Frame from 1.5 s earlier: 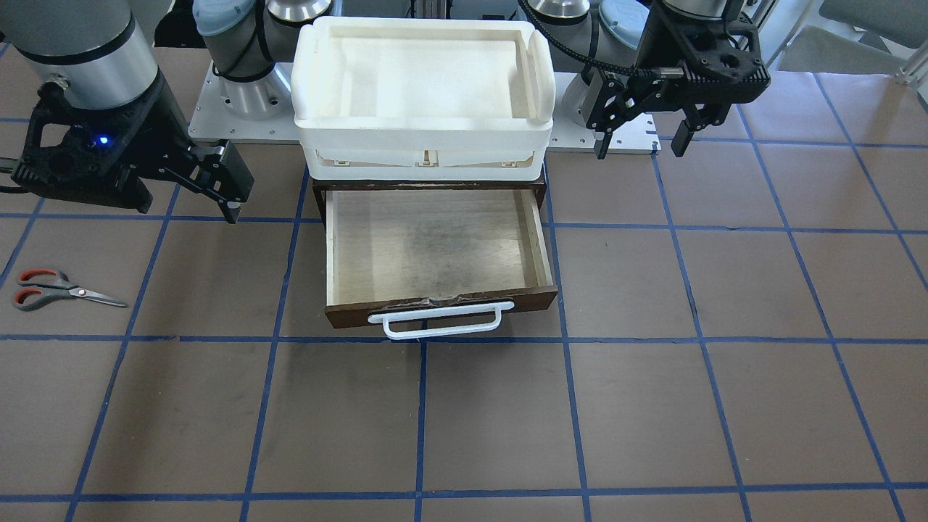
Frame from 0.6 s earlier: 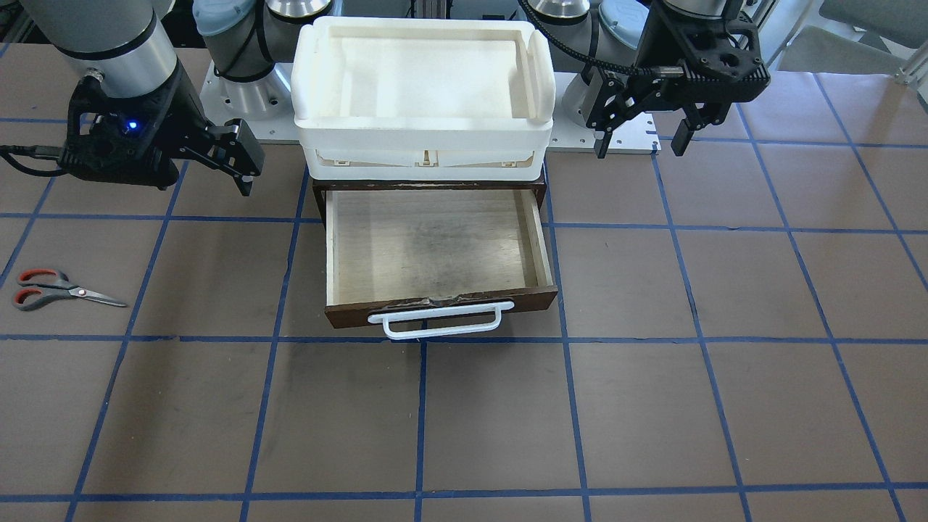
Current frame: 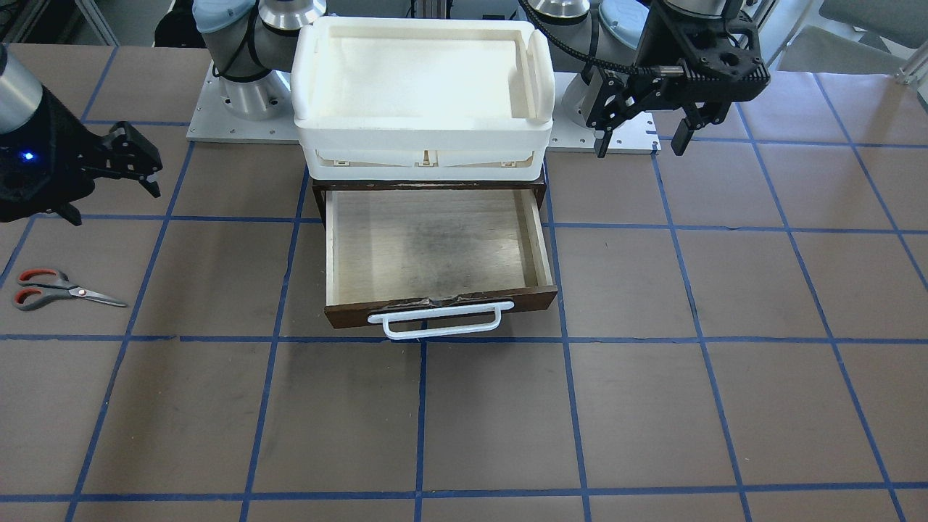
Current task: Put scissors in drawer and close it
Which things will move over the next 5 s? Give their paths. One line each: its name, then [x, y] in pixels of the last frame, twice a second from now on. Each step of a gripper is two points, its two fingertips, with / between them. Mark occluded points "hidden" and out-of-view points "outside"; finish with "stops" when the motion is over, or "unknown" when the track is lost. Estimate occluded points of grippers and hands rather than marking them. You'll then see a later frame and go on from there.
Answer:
orange and grey scissors: [62, 291] [62, 291] [62, 291] [62, 291] [62, 291] [62, 291] [62, 291] [62, 291] [56, 291] [35, 288] [13, 286]
robot's right gripper: [156, 193]/[86, 220] [88, 216]/[43, 265] [55, 250]/[22, 300] [70, 261]/[45, 308] [87, 260]/[66, 306] [90, 261]/[71, 307] [85, 254]/[66, 300] [86, 256]/[67, 300] [82, 274]/[73, 293] [71, 277]/[62, 294] [39, 270]/[28, 288]

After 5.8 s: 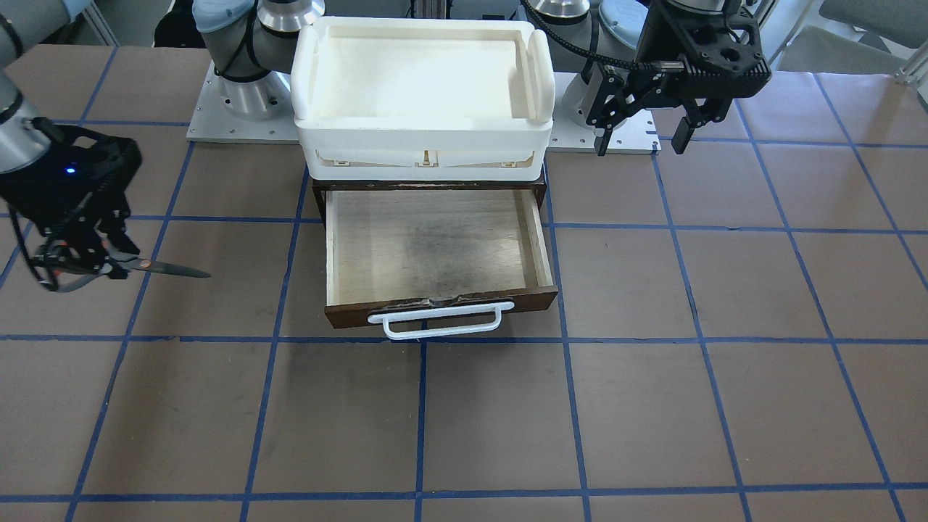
orange and grey scissors: [119, 264] [249, 248] [354, 252] [413, 255] [429, 250] stops
robot's left gripper: [674, 147]/[601, 151] [675, 145]/[601, 147] [680, 137]/[605, 139] [679, 135]/[603, 136] [679, 137]/[603, 138] [678, 135]/[602, 136] [677, 135]/[601, 136] [674, 144]/[598, 144] [612, 197]/[539, 199] [530, 298]/[462, 299] [509, 366]/[444, 370]
robot's right gripper: [137, 254]/[127, 275] [275, 232]/[272, 252] [373, 240]/[374, 259] [428, 239]/[430, 257] [436, 231]/[436, 248] [434, 230]/[433, 247] [437, 225]/[433, 255] [416, 220]/[404, 274] [319, 193]/[282, 248] [268, 184]/[201, 226] [273, 187]/[198, 203]

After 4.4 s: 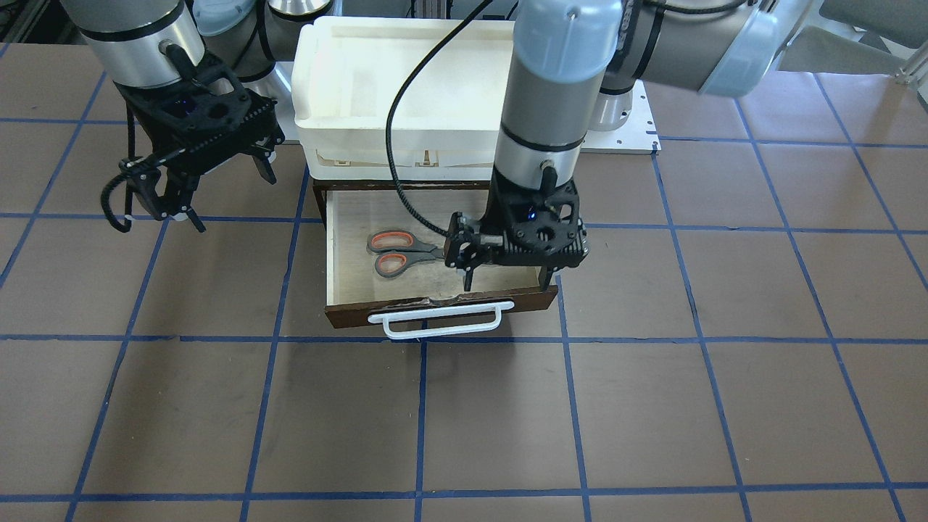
wooden drawer with white handle: [438, 257] [438, 257] [438, 257] [438, 257] [438, 257] [438, 257] [435, 248] [433, 236] [432, 224] [431, 213] [430, 208]
robot's left gripper: [541, 282]/[472, 283] [511, 359]/[445, 362] [499, 383]/[437, 390] [478, 389]/[421, 395] [473, 370]/[418, 376] [469, 350]/[416, 357] [461, 331]/[408, 341] [456, 315]/[403, 325] [453, 292]/[399, 301] [462, 254]/[409, 264] [452, 224]/[402, 236]
robot's right gripper: [270, 184]/[208, 230] [273, 186]/[199, 206] [272, 187]/[197, 190] stops

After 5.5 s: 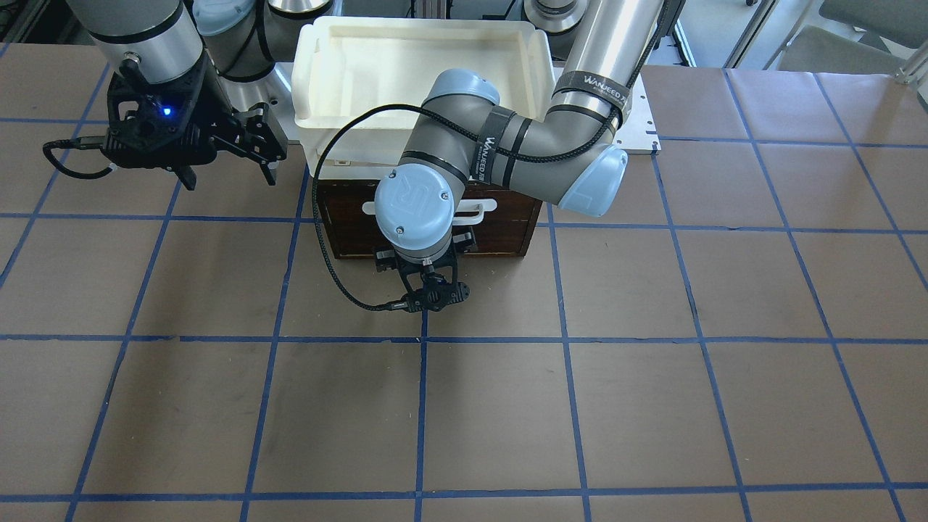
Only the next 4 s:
robot's left gripper: [456, 240]/[404, 252] [461, 246]/[402, 254] [484, 197]/[415, 199] [520, 164]/[449, 164] [607, 161]/[531, 151] [642, 146]/[566, 139] [654, 156]/[578, 151] [659, 157]/[582, 153] [666, 158]/[589, 154]
robot's right gripper: [272, 180]/[199, 185] [272, 180]/[199, 185] [271, 180]/[199, 183] [267, 176]/[195, 173] [259, 172]/[186, 168] stops

